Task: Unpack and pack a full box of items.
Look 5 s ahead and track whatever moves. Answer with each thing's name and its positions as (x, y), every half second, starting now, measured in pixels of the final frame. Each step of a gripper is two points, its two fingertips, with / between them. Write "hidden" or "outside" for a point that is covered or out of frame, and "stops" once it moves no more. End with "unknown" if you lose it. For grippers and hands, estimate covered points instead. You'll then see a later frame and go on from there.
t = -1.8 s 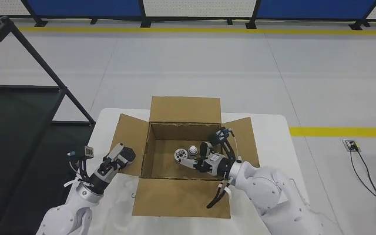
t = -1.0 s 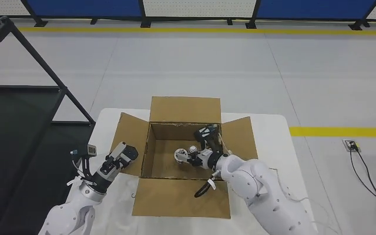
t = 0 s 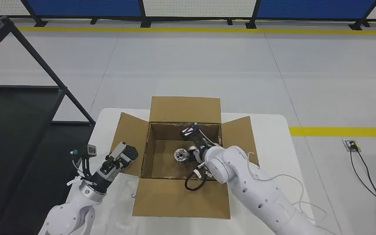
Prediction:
purple and white spray can: (193, 151) (192, 150) (195, 141) (216, 130) (264, 128) (288, 141) (285, 152) (282, 159) stops
robot's right gripper: (181, 156)/(204, 141) (186, 150)/(195, 144) (185, 144)/(195, 138) (209, 125)/(223, 121) (263, 123)/(277, 123) (286, 138)/(298, 142) (284, 150)/(297, 154) (280, 152)/(291, 155) (277, 153)/(291, 157) (276, 142)/(311, 154) (248, 129)/(290, 126)

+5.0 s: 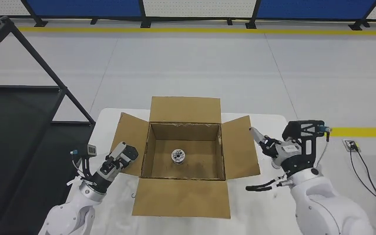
round silver metal part: (178, 156) (178, 156) (178, 156) (178, 156) (178, 153) (178, 147) (180, 141) (210, 129) (259, 135) (283, 156) (285, 176)
robot's right gripper: (248, 129)/(290, 126) (172, 153)/(205, 130) (165, 157)/(191, 137) (165, 163)/(190, 144) (169, 162)/(187, 149) (170, 152)/(181, 145) (173, 145)/(185, 138) (194, 130)/(208, 125) (254, 128)/(269, 128) (282, 155)/(296, 158) (278, 174)/(291, 177)

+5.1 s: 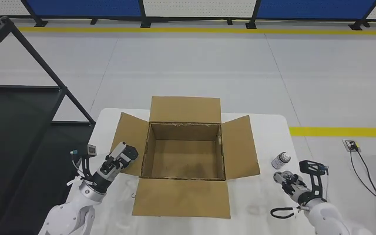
round silver metal part: (284, 177) (282, 183) (280, 186) stops
robot's right gripper: (277, 175)/(291, 178) (275, 180)/(289, 184) (274, 183)/(288, 187) (266, 182)/(297, 190) (271, 163)/(304, 172) (246, 182)/(261, 161) (265, 206)/(263, 174) (246, 200)/(247, 180) (234, 183)/(236, 167) (225, 188)/(225, 168) (226, 191)/(227, 169)

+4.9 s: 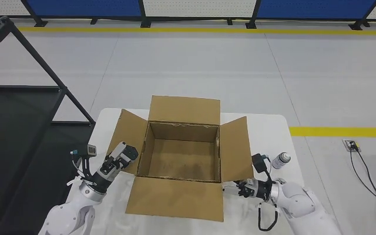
robot's right gripper: (224, 191)/(225, 170) (250, 183)/(257, 162) (255, 182)/(264, 162) (258, 183)/(273, 161) (270, 190)/(294, 174) (270, 192)/(296, 177) (269, 192)/(292, 178) (277, 180)/(286, 175) (275, 179)/(283, 174) (273, 182)/(280, 177) (269, 189)/(290, 175)

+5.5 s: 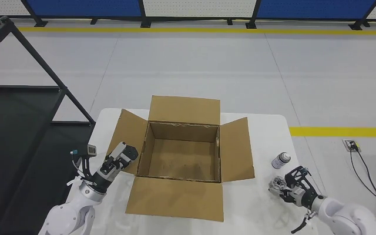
round silver metal part: (278, 184) (270, 174) (263, 163) (256, 152) (238, 149) (211, 148) (183, 146) (172, 145) (175, 149) (176, 152) (177, 153)
robot's left gripper: (134, 148)/(122, 144) (134, 148)/(122, 143) (134, 148)/(122, 144) (134, 148)/(122, 144) (134, 148)/(122, 143) (133, 148)/(122, 143) (124, 149)/(110, 144) (121, 149)/(106, 143) stops
robot's right gripper: (269, 191)/(288, 178) (274, 180)/(283, 174) (275, 162)/(285, 154) (248, 157)/(257, 146) (222, 154)/(231, 142) (210, 155)/(219, 143) (172, 149)/(181, 139) (166, 150)/(175, 141) (170, 154)/(178, 146) (168, 160)/(183, 145) (162, 157)/(183, 137)

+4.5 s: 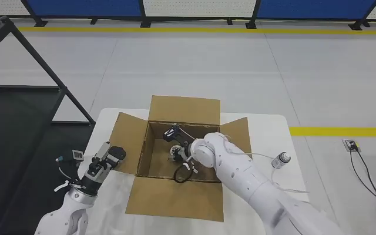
purple and white spray can: (281, 160) (281, 160) (281, 160) (281, 160) (281, 160) (281, 160) (281, 160) (283, 157) (284, 142) (269, 128) (236, 135)
robot's right gripper: (168, 160)/(183, 145) (162, 157)/(183, 137) (162, 161)/(183, 136) (208, 139)/(240, 118) (273, 144)/(310, 142) (273, 159)/(306, 161) (270, 159)/(301, 161) (279, 155)/(288, 156) (282, 140)/(291, 141) (258, 122)/(268, 118) (192, 140)/(201, 133)

